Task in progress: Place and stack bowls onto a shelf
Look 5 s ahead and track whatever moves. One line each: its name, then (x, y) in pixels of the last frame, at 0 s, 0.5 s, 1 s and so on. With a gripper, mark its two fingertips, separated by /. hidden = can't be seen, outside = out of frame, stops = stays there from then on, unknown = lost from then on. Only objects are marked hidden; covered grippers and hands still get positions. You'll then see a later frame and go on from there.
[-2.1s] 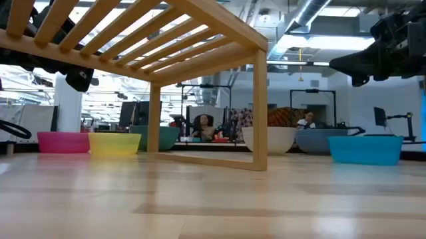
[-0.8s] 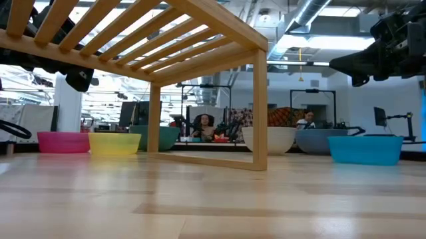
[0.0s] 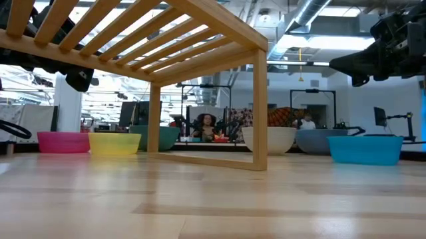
white bowl: (269, 141) (269, 141) (269, 141) (269, 141) (269, 141) (269, 141) (263, 98) (248, 13) hidden hidden hidden
robot's left gripper: (108, 57)/(108, 57) (108, 58)/(108, 58) (108, 58)/(108, 58) (108, 58)/(108, 58) (108, 58)/(108, 58) (108, 58)/(108, 58) (108, 58)/(108, 58) (108, 58)/(108, 58) (111, 19)/(111, 19) outside outside
robot's right gripper: (331, 65)/(330, 67) (331, 65)/(330, 67) outside (296, 14)/(297, 17) (287, 82)/(292, 86) (284, 122)/(299, 129) (290, 131)/(290, 132) (256, 16)/(256, 16) outside outside outside

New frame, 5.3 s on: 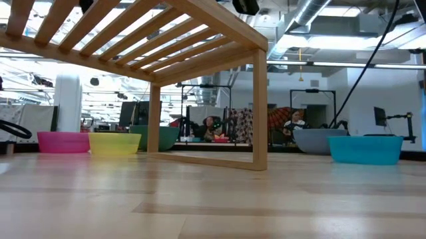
gray bowl: (320, 141) (319, 141) (318, 141) (317, 141) (317, 141) (317, 141) (317, 141) (317, 141) (317, 141) (317, 141) (312, 132)
robot's right gripper: (204, 8)/(205, 9) outside outside outside outside outside outside (262, 3)/(275, 10) (321, 56)/(340, 62) (331, 109)/(350, 114) (330, 126)/(346, 129)

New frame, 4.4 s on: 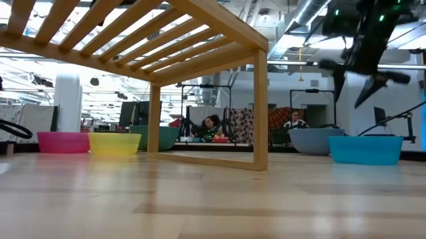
gray bowl: (317, 141) (317, 141) (291, 94) (264, 46) hidden hidden hidden hidden hidden hidden hidden
robot's left gripper: outside outside (148, 3)/outside (147, 1)/outside (146, 1)/outside outside outside outside outside stops
robot's right gripper: (333, 101)/(353, 106) (333, 124)/(351, 127) (335, 132)/(340, 133) (286, 68)/(287, 68) outside outside outside outside outside outside (286, 32)/(293, 38)

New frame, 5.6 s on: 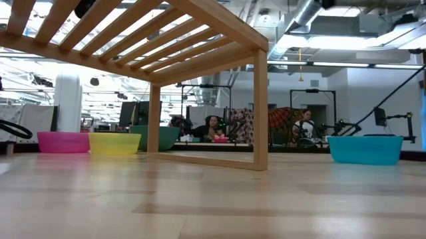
pink bowl: (64, 142) (64, 142) (64, 142) (64, 142) (64, 142) (64, 142) (64, 142) (65, 141) (73, 111) (118, 56) (161, 25)
robot's left gripper: outside (134, 1)/outside outside (130, 9)/outside (102, 73)/(110, 68) (85, 114)/(94, 112) (79, 131)/(87, 131) (78, 141)/(83, 142) (90, 111)/(90, 111) (132, 37)/(132, 37) (151, 8)/(151, 8)
robot's right gripper: outside outside outside outside/(256, 5) outside/(253, 16) (242, 8)/(249, 24) (241, 10)/(249, 26) (241, 10)/(249, 26) (241, 10)/(249, 26) outside/(244, 10) outside/(245, 9)

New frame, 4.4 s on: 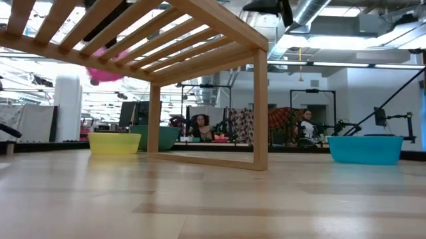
pink bowl: (107, 64) (162, 26) (159, 20) (156, 16) (155, 21) (154, 23) (154, 23) (149, 22) (130, 18) stops
robot's left gripper: (120, 52)/(120, 52) (154, 9)/(154, 9) outside outside (132, 4)/outside outside (207, 30)/(207, 30) (200, 36)/(200, 36) (186, 25)/(186, 25) outside outside
robot's right gripper: outside/(244, 10) outside/(245, 9) outside/(245, 10) outside/(245, 12) outside/(245, 12) outside/(245, 12) outside/(244, 6) outside/(245, 11) outside/(246, 12) (295, 59)/(309, 68) (371, 125)/(395, 124)

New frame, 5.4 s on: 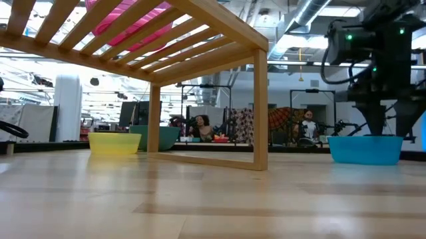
blue bowl: (365, 150) (365, 150) (302, 81) (245, 1) hidden (150, 1) (124, 12) stops
robot's left gripper: outside outside outside outside outside outside outside outside (158, 22)/(160, 20) (147, 91)/(152, 88) (151, 107)/(158, 108)
robot's right gripper: (377, 139)/(400, 138) (384, 148)/(392, 148) (312, 80)/(312, 81) outside (175, 4)/(176, 6) (171, 9)/(173, 12) outside/(169, 19) (250, 29)/(254, 42) (264, 36)/(271, 54) stops

